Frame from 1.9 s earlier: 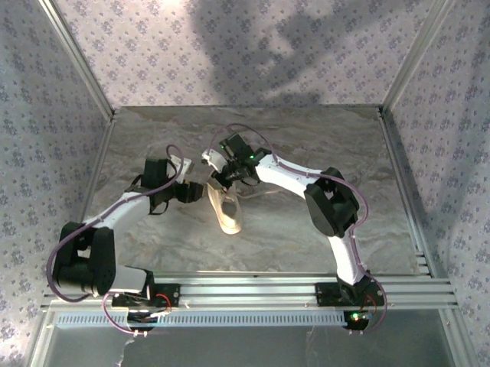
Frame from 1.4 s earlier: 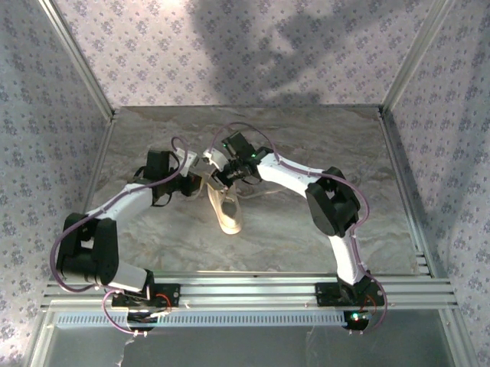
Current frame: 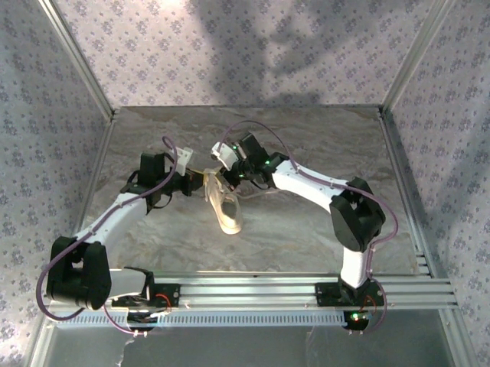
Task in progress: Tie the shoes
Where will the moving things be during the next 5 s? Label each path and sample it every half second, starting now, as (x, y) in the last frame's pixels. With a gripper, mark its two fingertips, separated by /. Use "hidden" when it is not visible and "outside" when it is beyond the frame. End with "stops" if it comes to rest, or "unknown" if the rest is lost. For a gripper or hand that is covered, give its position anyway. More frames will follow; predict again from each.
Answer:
robot's left gripper: (205, 176)/(206, 176) (204, 175)/(210, 179) (214, 176)/(217, 179) (217, 176)/(219, 177) (219, 176)/(219, 176) (209, 175)/(217, 184) (211, 177)/(217, 185) (215, 178)/(215, 178) stops
robot's right gripper: (217, 175)/(217, 175) (219, 172)/(219, 172) (221, 172)/(221, 172) (220, 173)/(220, 173) (220, 173)/(220, 173) (220, 175)/(220, 175) (219, 177)/(219, 177) (218, 180)/(221, 175) (265, 178)/(279, 175) (272, 188)/(288, 187) (275, 184)/(275, 184)

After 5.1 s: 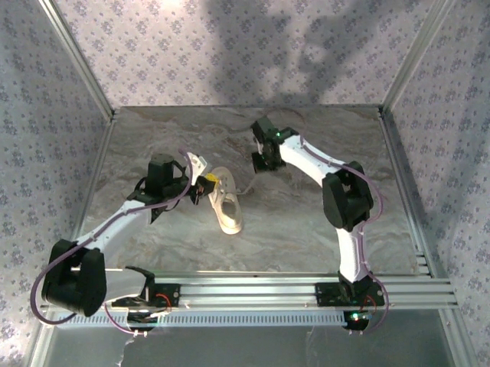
cream shoelace: (232, 188) (217, 187) (214, 191) (211, 196) (209, 199) (212, 198) (214, 197) (215, 192) (215, 187) (216, 185) (219, 189)
robot's left gripper: (218, 181)/(219, 181) (217, 189)/(218, 189) (215, 188)/(215, 188) (214, 176)/(215, 177) (216, 176)/(216, 177) (203, 171)/(212, 176) (178, 191)/(187, 200) (175, 209)/(183, 218) (182, 214)/(183, 214) (197, 161)/(198, 162) (206, 187)/(206, 187)
robot's right gripper: (263, 168)/(263, 168) (185, 171)/(192, 169) (228, 146)/(240, 142) (223, 196)/(231, 182) (210, 189)/(217, 178) (214, 181)/(214, 181) stops

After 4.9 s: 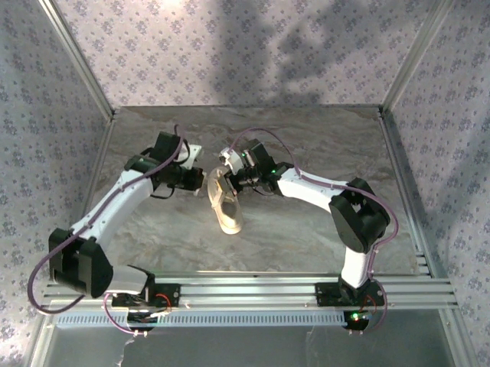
cream shoelace: (217, 189) (224, 192) (225, 194) (223, 198) stops
robot's left gripper: (201, 182)/(201, 182) (233, 194)/(233, 194) (229, 193)/(238, 191) (195, 172)/(204, 170) (213, 171)/(220, 169) (218, 173)/(218, 173) (217, 174)/(217, 174) (217, 174)/(217, 174) (216, 174)/(217, 174) (215, 176)/(215, 176) (214, 178)/(214, 178)
robot's right gripper: (218, 183)/(218, 183) (220, 175)/(220, 175) (220, 177)/(220, 177) (219, 182)/(219, 182) (216, 185)/(216, 185) (215, 188)/(219, 182) (226, 204)/(232, 193) (227, 216)/(229, 212) (234, 200)/(234, 200) (225, 218)/(225, 218) (219, 217)/(220, 216)

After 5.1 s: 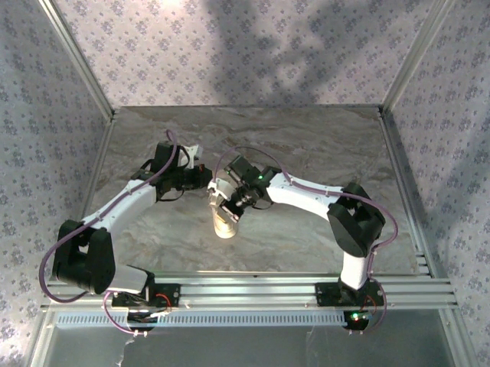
robot's left gripper: (214, 178)/(214, 178) (214, 178)/(214, 178) (216, 178)/(216, 178) (224, 173)/(225, 173) (222, 184)/(222, 184) (219, 187)/(219, 187) (215, 187)/(215, 187) (220, 186)/(220, 187) (223, 182)/(223, 182) stops
robot's right gripper: (220, 216)/(220, 216) (225, 206)/(225, 206) (241, 208)/(241, 208) (224, 213)/(225, 213) (221, 195)/(221, 194) (215, 196)/(216, 195) (235, 192)/(236, 191) (231, 204)/(238, 197) (227, 200)/(236, 192) (218, 199)/(227, 192) (216, 201)/(227, 192)

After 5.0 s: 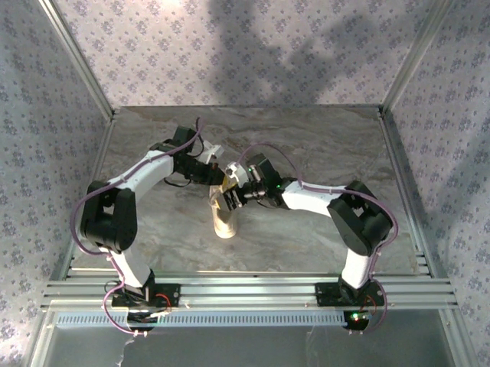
cream shoelace: (220, 197) (220, 198) (219, 201) (219, 200) (221, 200) (224, 205) (227, 209) (227, 210) stops
robot's left gripper: (226, 182)/(226, 182) (226, 184)/(226, 184) (226, 181)/(226, 181) (225, 181)/(225, 181) (221, 186)/(221, 186) (218, 191)/(218, 191) (218, 195)/(218, 195) (217, 196)/(217, 196) (216, 196)/(216, 196) (209, 197)/(209, 197) (210, 195)/(210, 195)
robot's right gripper: (216, 201)/(227, 192) (223, 210)/(231, 198) (227, 208)/(227, 207) (218, 196)/(218, 196) (227, 201)/(227, 201) (240, 212)/(241, 211) (235, 206)/(242, 200) (220, 197)/(226, 192) (220, 197)/(221, 196) (225, 198)/(226, 197) (224, 199)/(229, 194)

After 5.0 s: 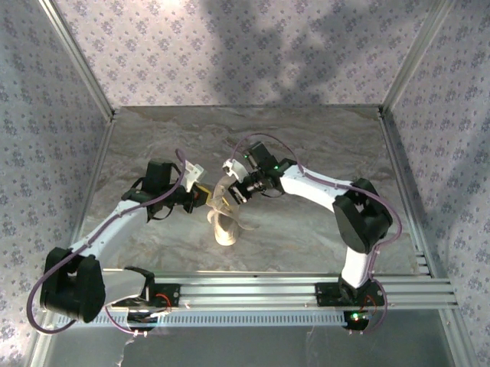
robot's left gripper: (210, 195)/(210, 195) (211, 194)/(211, 194) (211, 193)/(211, 194) (211, 194)/(211, 194) (211, 194)/(212, 194) (213, 201)/(214, 201) (203, 192)/(210, 201) (224, 207)/(227, 213) (226, 205)/(227, 208) (225, 208)/(226, 208) (223, 212)/(224, 213)
robot's right gripper: (224, 199)/(229, 194) (227, 217)/(232, 209) (232, 214)/(232, 214) (229, 211)/(231, 209) (235, 208)/(235, 207) (245, 212)/(246, 211) (242, 213)/(243, 212) (239, 211)/(240, 209) (237, 210)/(238, 209) (236, 210)/(240, 205) (227, 194)/(233, 189)

